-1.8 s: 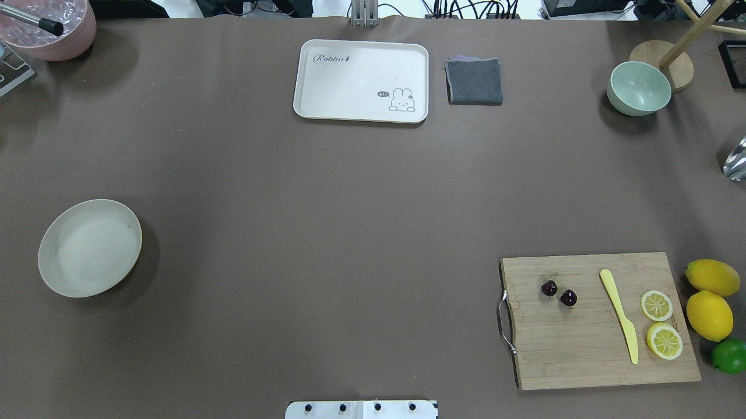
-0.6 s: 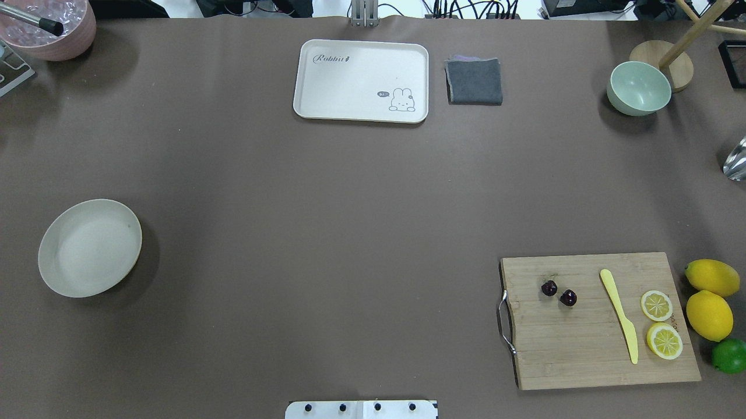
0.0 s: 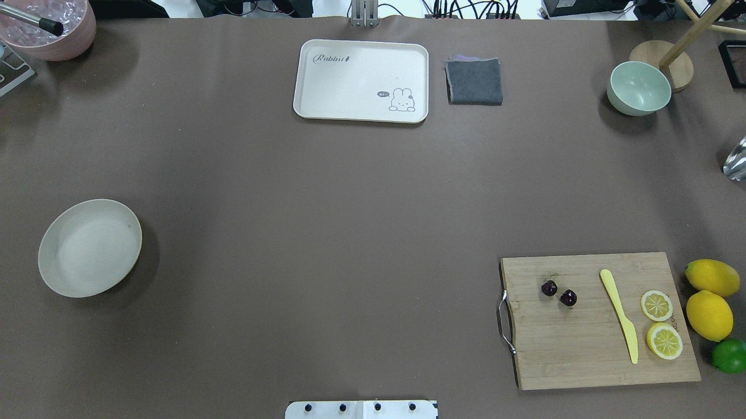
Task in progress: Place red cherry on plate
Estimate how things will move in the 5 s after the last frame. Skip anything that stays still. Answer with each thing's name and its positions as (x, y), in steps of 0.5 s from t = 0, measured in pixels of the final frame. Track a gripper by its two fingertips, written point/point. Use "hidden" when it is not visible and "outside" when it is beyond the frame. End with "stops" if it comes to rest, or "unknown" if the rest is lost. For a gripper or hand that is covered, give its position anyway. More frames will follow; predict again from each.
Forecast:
round cream plate: (90, 248) (90, 248) (90, 248) (90, 248) (90, 248) (90, 248) (90, 248) (92, 248) (97, 248) (108, 241) (179, 221)
robot's left gripper: outside outside outside outside outside outside/(32, 166) (22, 217)/(56, 218) (41, 233)/(71, 235) (59, 238)/(62, 238) (54, 228)/(55, 228) (82, 162)/(83, 162)

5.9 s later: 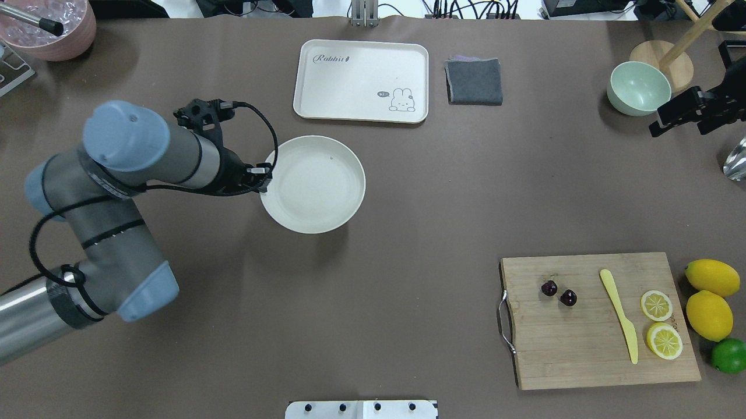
round cream plate: (312, 184) (361, 227) (368, 235) stops
pair of dark red cherries: (558, 292) (558, 292) (558, 292) (558, 292) (558, 292) (558, 292) (558, 292) (557, 293) (555, 289) (520, 266) (457, 243)
robot's left gripper: (262, 187)/(264, 187) (316, 232)/(318, 232) (323, 243)/(326, 243) (292, 217)/(327, 208) (267, 190)/(307, 180) (257, 180)/(298, 170) (255, 178)/(295, 168) (254, 176)/(295, 167) (254, 176)/(295, 167) (246, 163)/(287, 154) (218, 137)/(260, 132)
robot's right gripper: (654, 132)/(699, 129) (608, 152)/(654, 147) (584, 168)/(629, 162) (551, 200)/(593, 187) (540, 244)/(576, 224) (530, 278)/(563, 254) (536, 293)/(569, 269) (538, 298)/(562, 280) (541, 289)/(552, 282) (514, 267)/(525, 260) (440, 233)/(452, 228)

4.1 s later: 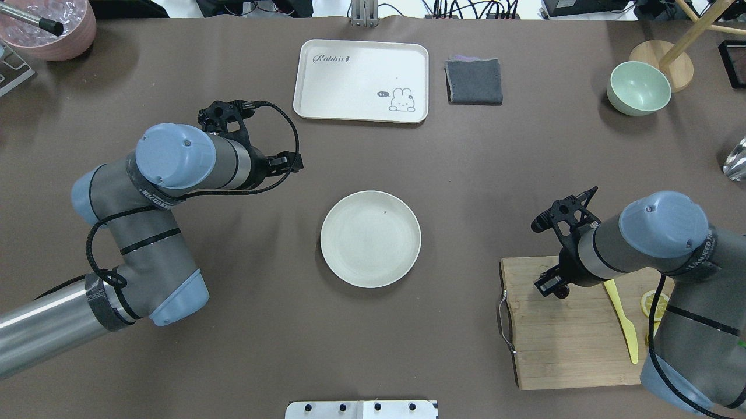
pair of dark red cherries: (554, 286) (506, 258) (436, 238) (396, 230) (388, 235) (381, 240) stops
robot's left gripper: (254, 176)/(295, 166) (237, 154)/(278, 147) (215, 133)/(256, 129) (209, 130)/(251, 127) (207, 129)/(248, 126) (209, 128)/(250, 127) (180, 120)/(221, 119) (97, 102)/(139, 106) outside outside outside
robot's right gripper: (539, 285)/(549, 277) (496, 257)/(507, 251) (419, 226)/(431, 222) (377, 231)/(389, 227) (367, 239)/(378, 235) (343, 237)/(381, 227) (372, 199)/(418, 191) (506, 158)/(552, 150) (667, 138)/(713, 125) outside outside

